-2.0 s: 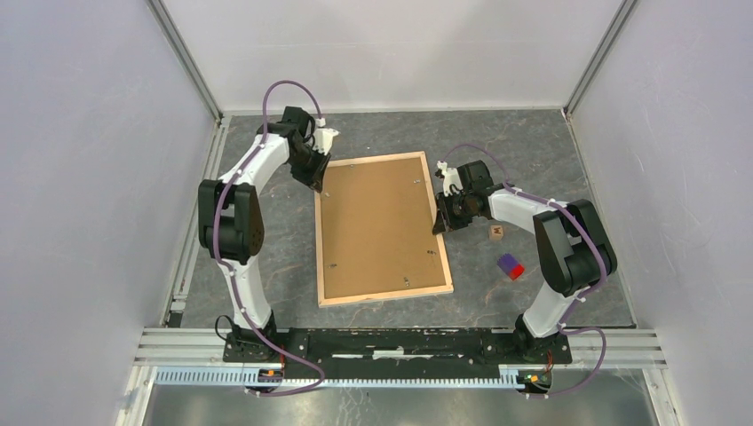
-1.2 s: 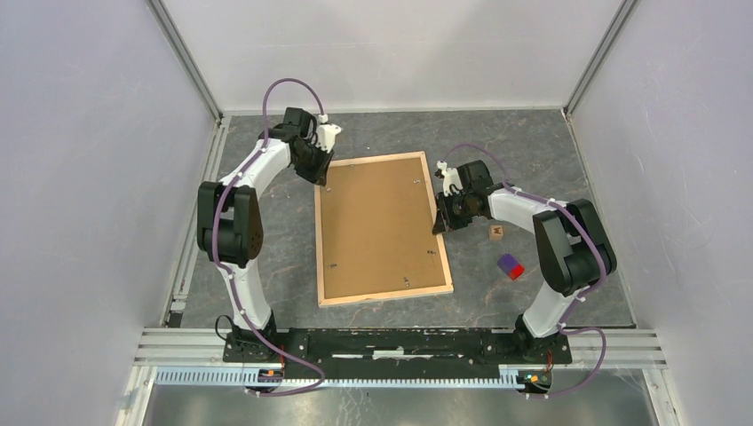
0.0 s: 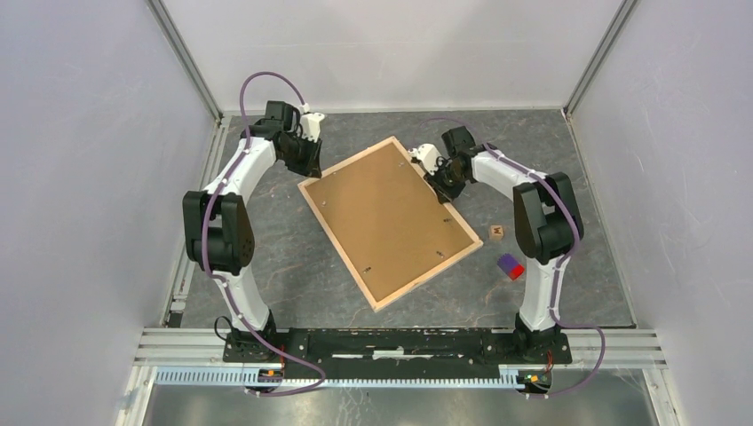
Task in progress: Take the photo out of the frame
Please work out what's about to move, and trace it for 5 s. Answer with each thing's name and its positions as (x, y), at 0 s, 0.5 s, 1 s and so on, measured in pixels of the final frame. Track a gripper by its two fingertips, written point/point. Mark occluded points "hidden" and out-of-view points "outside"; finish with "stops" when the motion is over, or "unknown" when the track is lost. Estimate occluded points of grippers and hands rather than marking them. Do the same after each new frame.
orange-handled screwdriver: (316, 174) (316, 173) (316, 174) (318, 175) (320, 174) (321, 174) (322, 175) (322, 176) (322, 179) (323, 184) (326, 187)
robot's left gripper: (317, 174)/(320, 175) (314, 172)/(317, 174) (316, 173)/(319, 175) (316, 174)/(320, 176) (321, 171)/(325, 173) (323, 172)/(327, 174) (323, 173)/(327, 175) (323, 175)/(326, 178) (324, 179)/(326, 182) (326, 184)/(327, 188) (328, 186)/(329, 190)
robot's right gripper: (441, 200)/(443, 196) (434, 192)/(435, 188) (430, 189)/(435, 181) (426, 189)/(431, 183) stops

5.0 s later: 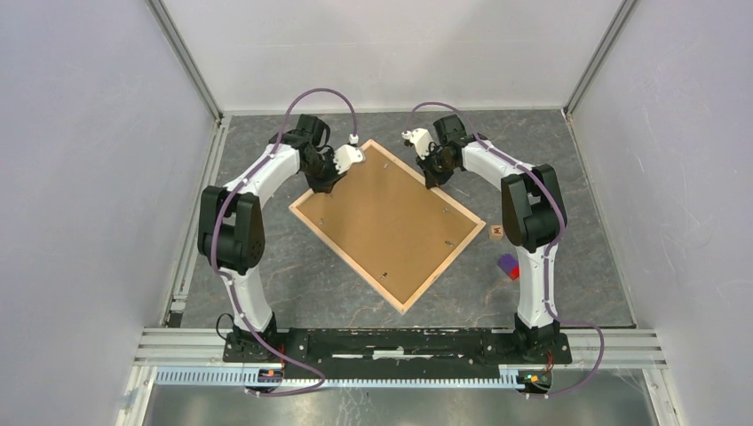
orange-handled screwdriver: (326, 187) (337, 181) (349, 179) (362, 186) (373, 184) (420, 170) (497, 193) (500, 206) (503, 219) stops
robot's left gripper: (328, 187)/(330, 191) (332, 173)/(335, 174) (354, 183)/(357, 183) (366, 190)/(368, 190) (367, 190)/(370, 190) (334, 175)/(354, 177) (308, 193)/(332, 206) (293, 191)/(321, 196) (289, 210)/(317, 206) (298, 239)/(323, 226) (302, 216)/(326, 202)
robot's right gripper: (429, 184)/(429, 184) (422, 184)/(429, 175) (387, 184)/(391, 172) (373, 198)/(374, 191) (375, 199)/(375, 199) (432, 185)/(432, 185) (508, 219)/(508, 219) (517, 238)/(519, 236) (515, 239)/(522, 234) (512, 218)/(530, 204) (504, 198)/(523, 184)

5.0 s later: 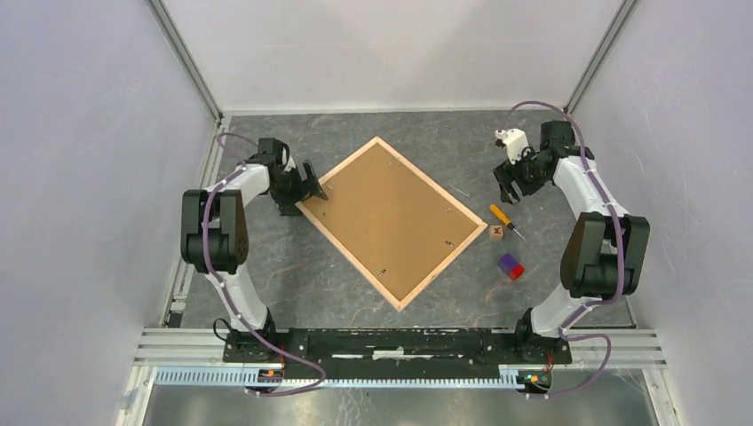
wooden picture frame: (391, 219) (399, 212) (399, 212) (398, 211) (389, 200) (375, 187) (373, 186) (371, 194) (370, 203) (371, 205) (378, 198)
photo with brown backing board: (391, 219) (399, 212) (399, 212) (398, 211) (389, 200) (375, 187) (373, 186) (371, 194) (370, 203) (371, 205) (378, 198)
robot's left gripper: (302, 212)/(326, 198) (305, 155)/(328, 147) (377, 222)/(393, 246) (414, 254)/(425, 282) (394, 238)/(406, 266) (368, 231)/(376, 256) (381, 241)/(383, 248) (370, 251)/(370, 251) (364, 264)/(364, 264) (360, 269)/(360, 269) (364, 232)/(369, 254)
robot's right gripper: (502, 198)/(521, 184) (473, 183)/(490, 167) (474, 152)/(501, 136) (475, 152)/(503, 139) (464, 172)/(489, 163) (450, 181)/(473, 173) (440, 200)/(459, 194) (429, 195)/(443, 196) (411, 205)/(419, 215) (406, 213)/(407, 217) (408, 198)/(410, 201)

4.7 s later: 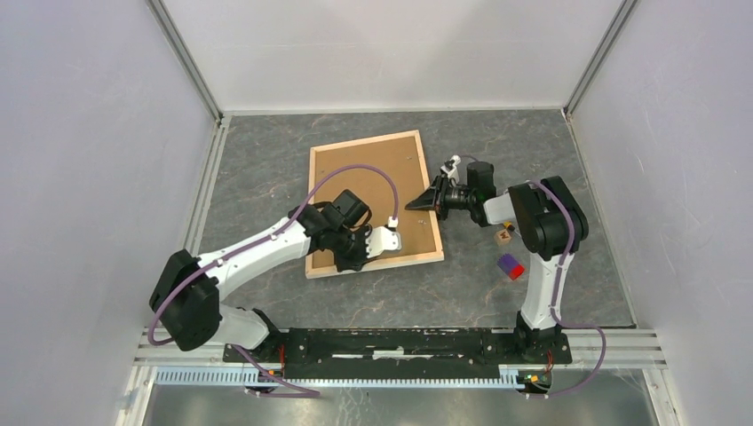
wooden picture frame: (371, 204) (385, 192) (391, 144) (403, 93) (357, 154) (370, 178) (385, 201) (384, 212) (373, 217) stops
photo with brown backing board: (371, 204) (385, 192) (391, 144) (401, 95) (357, 154) (369, 179) (384, 201) (383, 214) (373, 219) stops
robot's left gripper: (360, 263)/(360, 268) (360, 209)/(372, 234) (311, 174)/(334, 178) (270, 164)/(291, 153) (258, 164)/(277, 151) (251, 168)/(270, 153) (254, 178)/(272, 164) (255, 183)/(274, 169) (253, 186)/(273, 172) (257, 197)/(280, 191) (288, 243)/(304, 268)
robot's right gripper: (406, 208)/(408, 211) (413, 189)/(415, 191) (425, 151)/(429, 151) (431, 118)/(435, 113) (413, 162)/(415, 155) (409, 208)/(409, 203) (413, 230)/(413, 225) (405, 252)/(403, 229) (380, 273)/(369, 244) (377, 263)/(369, 231) (392, 174)/(404, 152)

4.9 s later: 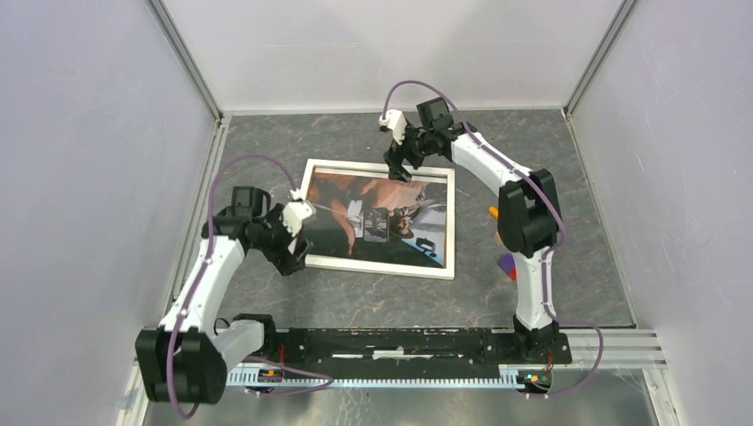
wooden picture frame: (372, 218) (372, 217) (371, 216) (366, 216) (360, 215) (356, 218) (351, 225) stops
photo with brown backing board: (372, 220) (372, 219) (371, 219) (365, 218) (360, 218) (356, 220) (351, 227) stops
robot's left gripper: (286, 242)/(303, 266) (303, 242)/(313, 273) (297, 230)/(307, 260) (274, 196)/(294, 218) (260, 204)/(286, 201) (281, 205)/(301, 191) (313, 173)/(333, 167) (357, 166)/(376, 170) (313, 133)/(334, 130) (253, 214)/(276, 193) (259, 260)/(279, 234)
robot's right gripper: (390, 176)/(400, 152) (399, 174)/(413, 156) (406, 189)/(418, 171) (420, 221)/(432, 204) (417, 213)/(430, 199) (411, 224)/(421, 208) (404, 261)/(409, 245) (396, 292)/(397, 279) (402, 289)/(401, 272) (404, 207)/(411, 187) (407, 177)/(423, 164)

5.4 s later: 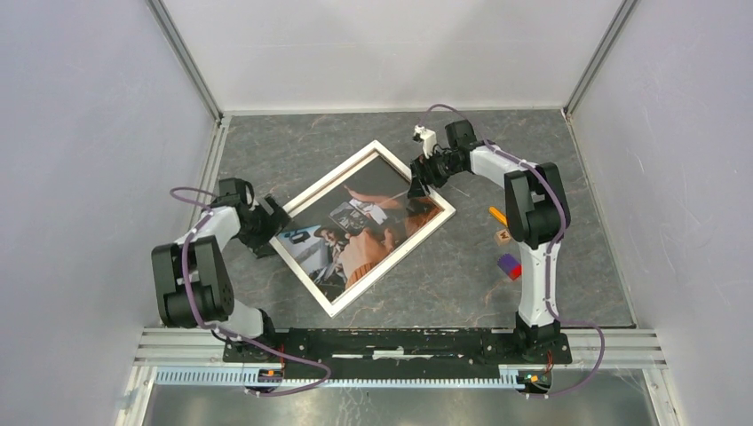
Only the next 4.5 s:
wooden picture frame: (355, 225) (365, 224) (366, 228) (366, 228) (366, 228) (368, 222) (370, 216) stops
robot's left gripper: (278, 250)/(298, 228) (287, 210)/(310, 194) (286, 211)/(312, 199) (277, 235)/(302, 227) (286, 236)/(299, 234) (287, 234)/(293, 233) (291, 223)/(297, 222) (285, 197)/(314, 202) (354, 242)/(362, 273) (363, 239)/(369, 270)
robot's right gripper: (409, 197)/(422, 185) (430, 234)/(443, 221) (431, 243)/(447, 233) (433, 231)/(451, 225) (434, 234)/(445, 229) (438, 227)/(447, 224) (439, 218)/(447, 215) (431, 216)/(455, 203) (435, 230)/(456, 215) (438, 228)/(460, 214)

